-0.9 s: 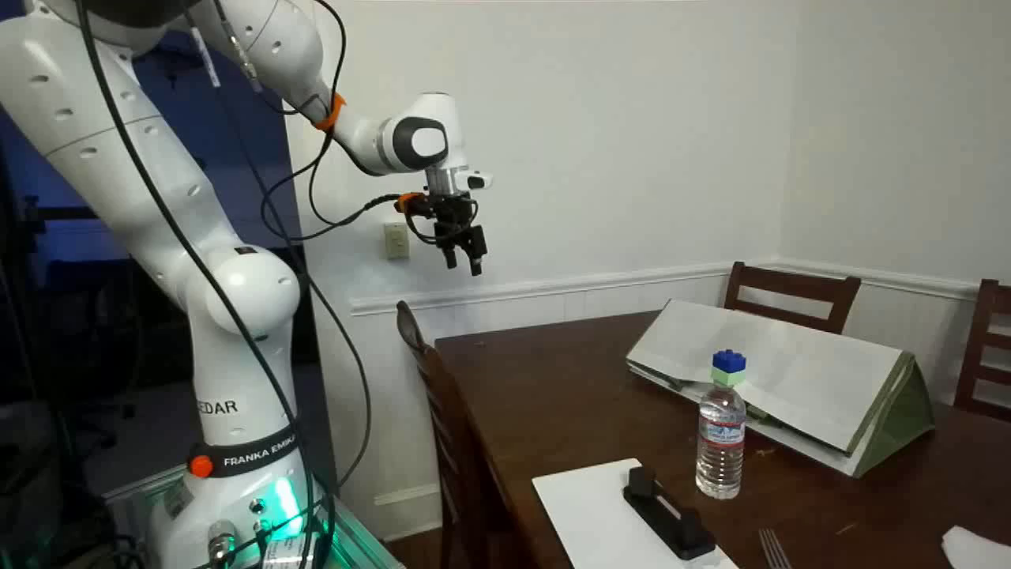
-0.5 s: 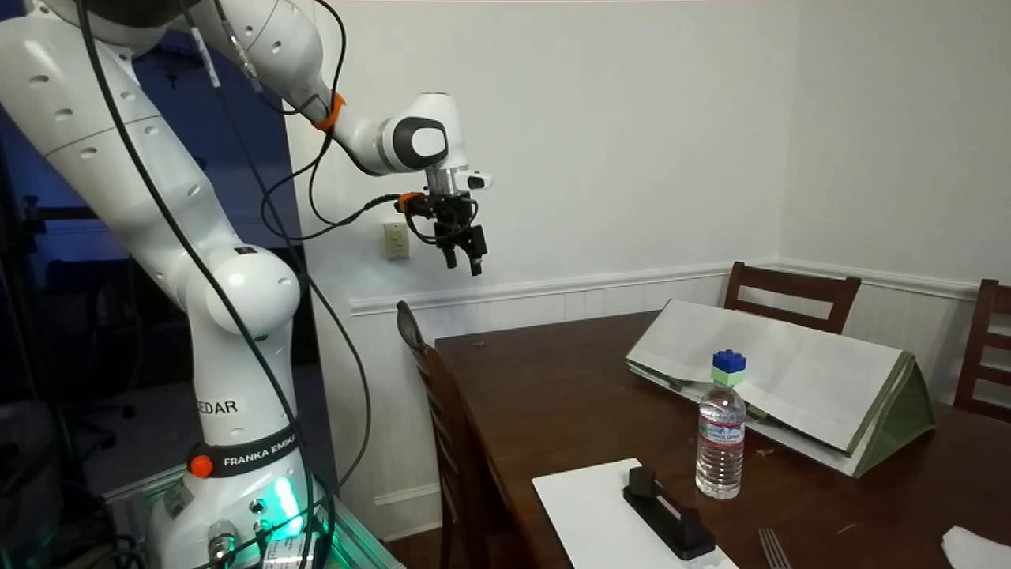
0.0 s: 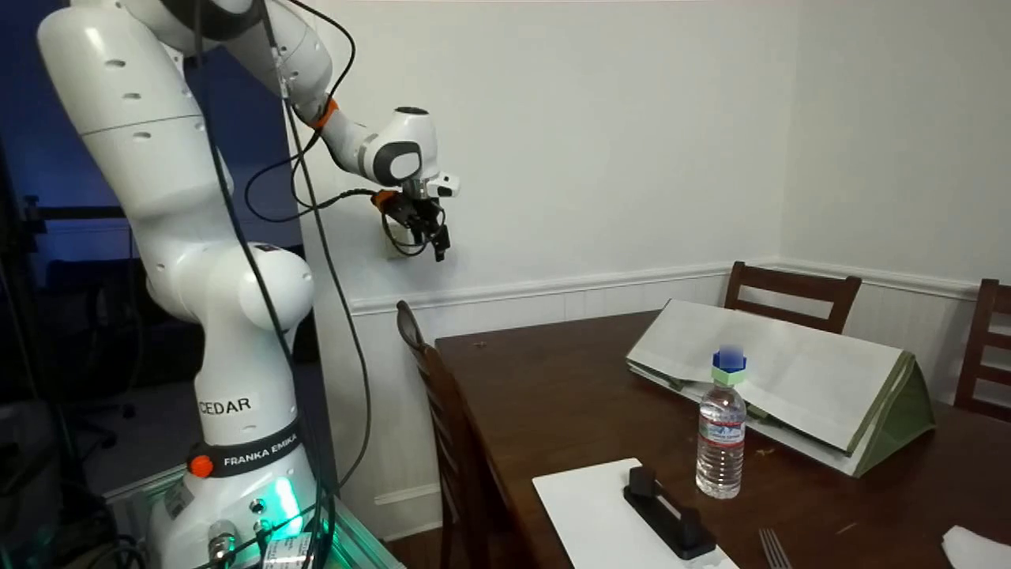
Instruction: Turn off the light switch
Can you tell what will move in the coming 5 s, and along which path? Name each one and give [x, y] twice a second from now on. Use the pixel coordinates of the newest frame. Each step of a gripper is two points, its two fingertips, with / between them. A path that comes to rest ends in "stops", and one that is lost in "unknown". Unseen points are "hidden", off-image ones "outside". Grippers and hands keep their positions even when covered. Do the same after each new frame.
gripper: [440, 260]/[421, 246] [419, 250]/[404, 230] [413, 258]/[402, 234] [412, 260]/[402, 236] [406, 266]/[398, 242] stops

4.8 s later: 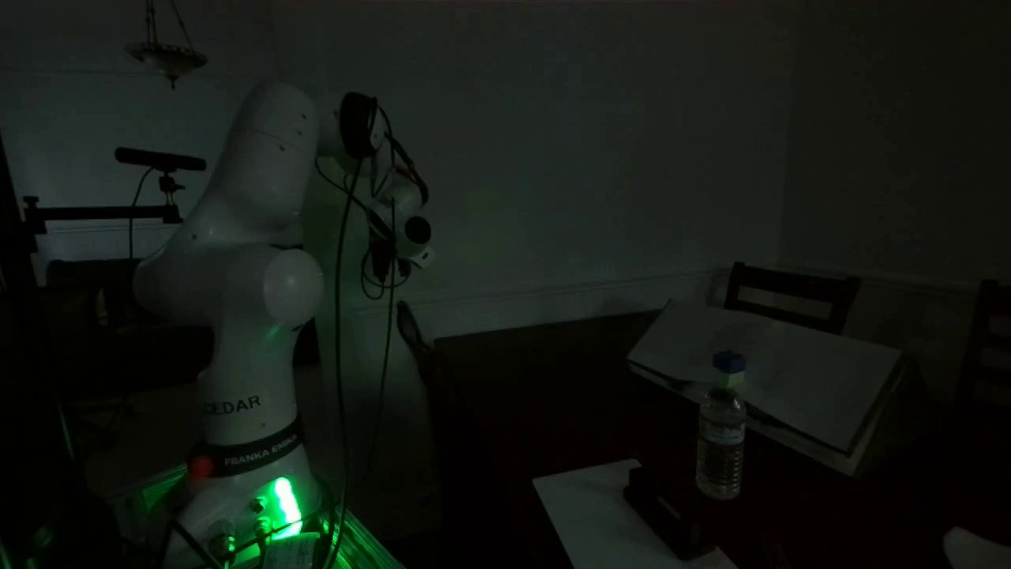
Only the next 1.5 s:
gripper: [400, 269]/[397, 243] [405, 252]/[397, 227] [384, 250]/[371, 227] [412, 222]/[389, 208]

